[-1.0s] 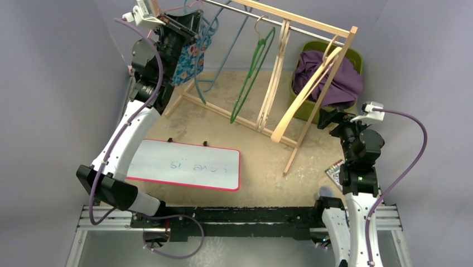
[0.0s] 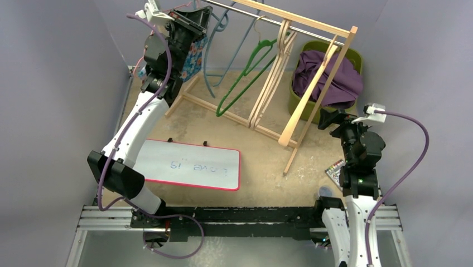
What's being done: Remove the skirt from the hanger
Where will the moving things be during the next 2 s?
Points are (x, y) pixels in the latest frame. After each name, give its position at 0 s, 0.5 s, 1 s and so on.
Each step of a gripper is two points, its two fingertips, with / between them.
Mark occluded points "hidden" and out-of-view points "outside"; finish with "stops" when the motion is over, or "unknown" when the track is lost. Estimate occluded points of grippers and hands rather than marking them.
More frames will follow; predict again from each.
blue plastic hanger: (224, 50) (220, 47) (208, 38) (209, 43) (210, 48)
robot's left gripper: (209, 8)/(210, 7) (210, 14)/(211, 14) (197, 32)/(208, 28) (117, 55)/(137, 52) (101, 86)/(121, 80)
robot's right gripper: (323, 109)/(346, 114) (325, 109)/(348, 115) (342, 97)/(368, 105) (350, 97)/(387, 93) (366, 118)/(407, 113)

